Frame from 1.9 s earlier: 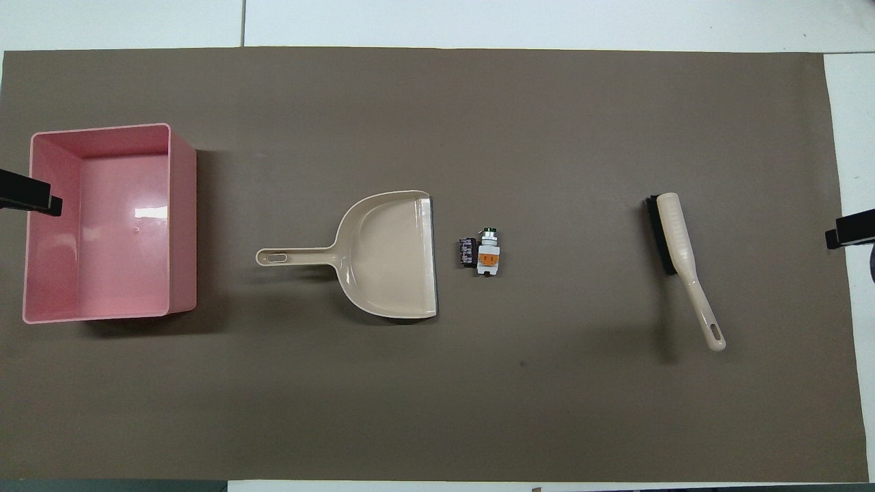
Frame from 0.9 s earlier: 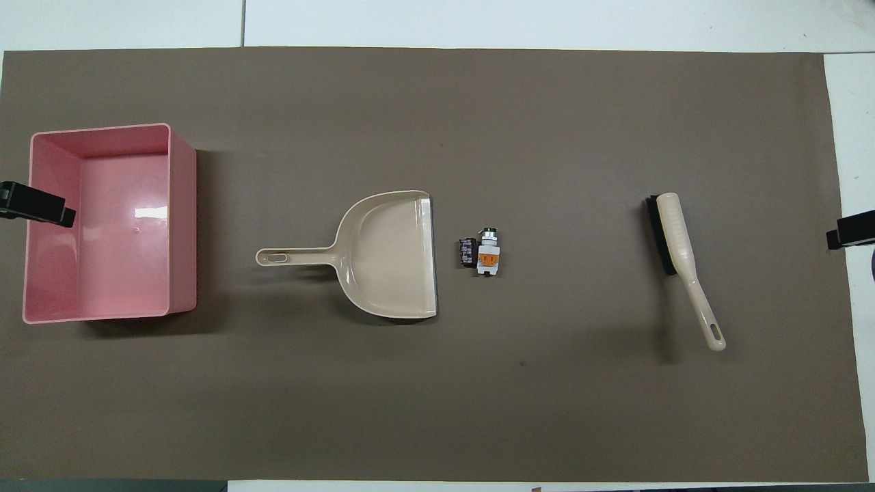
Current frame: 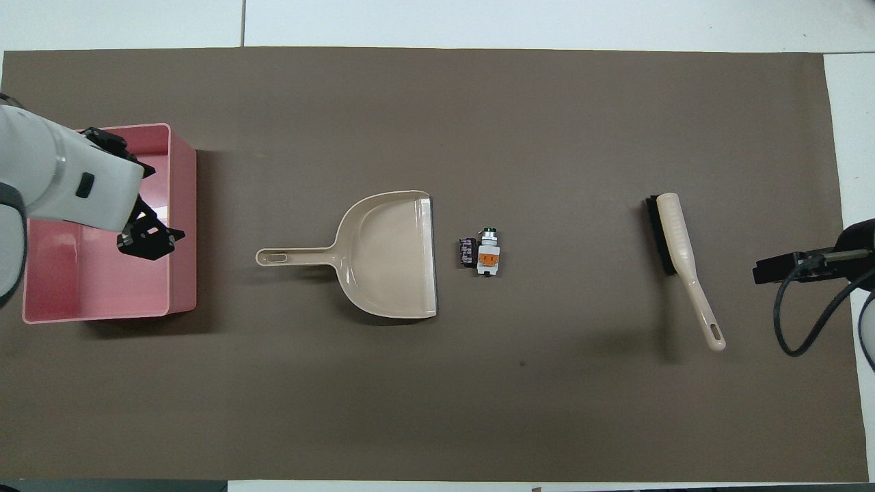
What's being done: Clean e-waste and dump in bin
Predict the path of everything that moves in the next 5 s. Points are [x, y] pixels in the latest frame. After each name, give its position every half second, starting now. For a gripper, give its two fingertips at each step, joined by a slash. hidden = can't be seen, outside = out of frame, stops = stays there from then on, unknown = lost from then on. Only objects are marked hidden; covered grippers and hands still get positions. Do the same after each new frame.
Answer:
beige hand brush with black bristles: [681, 261] [681, 261] [681, 261] [681, 261] [681, 261] [681, 261] [681, 261] [681, 261] [678, 260] [668, 253] [631, 255]
robot's left gripper: [168, 232]/[140, 174] [270, 249]/[257, 195] [303, 272]/[294, 223] [320, 277]/[311, 230] [330, 278]/[322, 237] [331, 267]/[327, 250] [331, 267]/[328, 250] [327, 266]/[326, 248] [323, 266]/[322, 249] [322, 268]/[321, 251] [322, 274]/[321, 256]
robot's right gripper: [829, 268]/[762, 273] [771, 291]/[714, 297] [750, 300]/[701, 309] [736, 301]/[689, 310] [728, 307]/[685, 315] [724, 311]/[686, 318] [719, 312]/[689, 318] [714, 313]/[692, 317] [709, 314]/[695, 316] [701, 306]/[687, 309] [658, 317]/[643, 321]

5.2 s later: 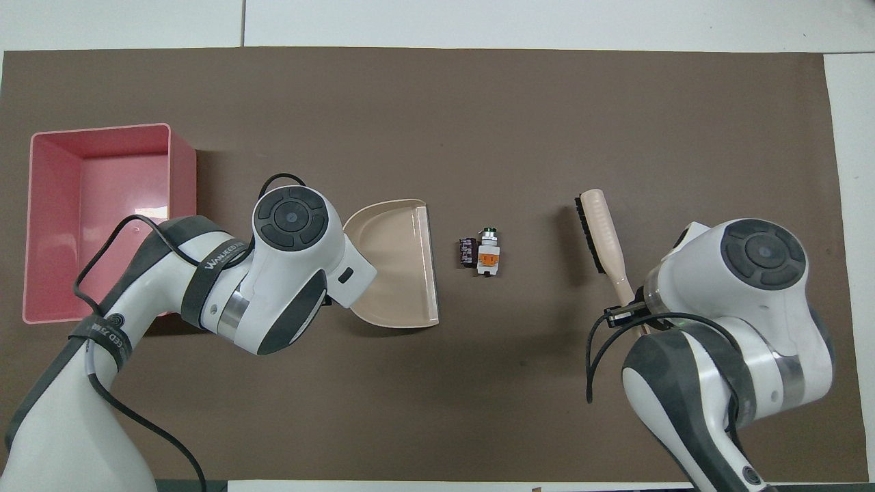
beige hand brush with black bristles: [610, 258] [574, 264] [550, 268] [530, 269] [509, 274] [489, 276] [478, 275] [454, 278] [442, 278] [449, 276] [532, 244]
black capacitor: [468, 251] [468, 251] [468, 251] [468, 251] [463, 252] [447, 253] [434, 252] [400, 248] [371, 245] [369, 241] [359, 235]
grey push-button switch: [488, 253] [488, 253] [488, 253] [488, 253] [483, 253] [467, 256] [455, 256] [426, 258] [410, 260] [409, 258] [397, 254]
robot's right gripper: [641, 316]/[626, 319] [600, 318]/[585, 321] [573, 322]/[559, 325] [552, 323]/[538, 325] [522, 331]/[508, 332] [501, 335]/[487, 336] [493, 337]/[479, 337] [467, 339]/[453, 339] [451, 338]/[436, 338] [457, 338]/[442, 339] [549, 311]/[534, 312]

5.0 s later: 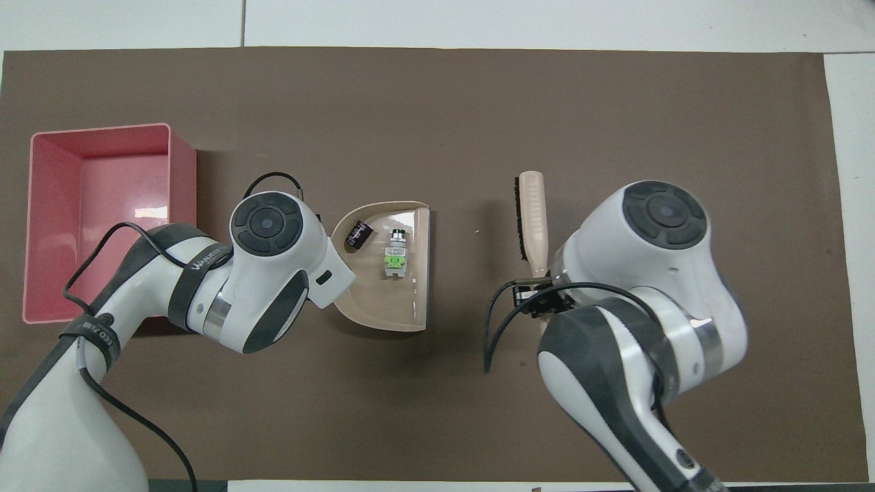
beige dustpan: [370, 265] [340, 257] [247, 241] [116, 225] [17, 225] [5, 220] [28, 224] [15, 229] [60, 228] [194, 243] [309, 256]
beige hand brush with black bristles: [535, 243] [685, 212] [786, 219] [768, 235] [726, 256] [710, 263] [706, 269] [702, 274] stops
black capacitor: [358, 235] [330, 226] [239, 206] [105, 196] [2, 198] [9, 193] [84, 227] [154, 266] hidden hidden hidden
grey push-button switch: [396, 254] [368, 246] [276, 229] [138, 214] [29, 214] [31, 212] [104, 224] hidden hidden hidden hidden
robot's left gripper: [313, 269]/[314, 252] [282, 263]/[283, 245] [176, 247]/[177, 227] [27, 247]/[24, 225] outside outside outside outside outside [127, 243]/[131, 221] [256, 260]/[257, 241]
robot's right gripper: [553, 310]/[538, 311] [703, 279]/[688, 280] [817, 288]/[800, 290] [803, 297]/[787, 300] [761, 313]/[747, 315] [740, 319]/[726, 321] [740, 322]/[723, 324] [760, 316]/[713, 322] [791, 278]/[736, 286] [868, 232]/[802, 239] outside/[855, 238]

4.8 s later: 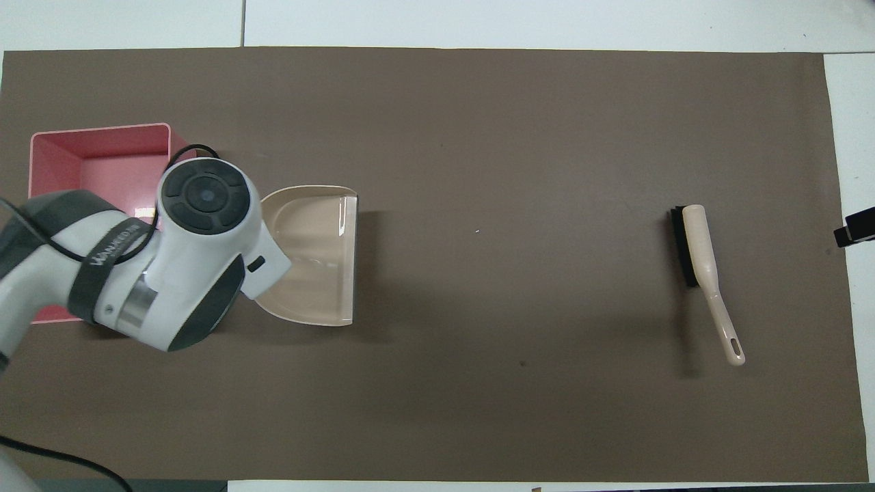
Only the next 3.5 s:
beige dustpan: [294, 254] [334, 258] stops
robot's left gripper: [223, 257]/[225, 237] [276, 263]/[277, 245] [279, 265]/[279, 245] [237, 271]/[221, 222] [183, 257]/[130, 230] [88, 223]/[22, 215] [23, 210]/outside [34, 222]/outside
robot's right gripper: outside/[843, 237] outside/[850, 236] outside/[838, 233] outside/[841, 224] stops

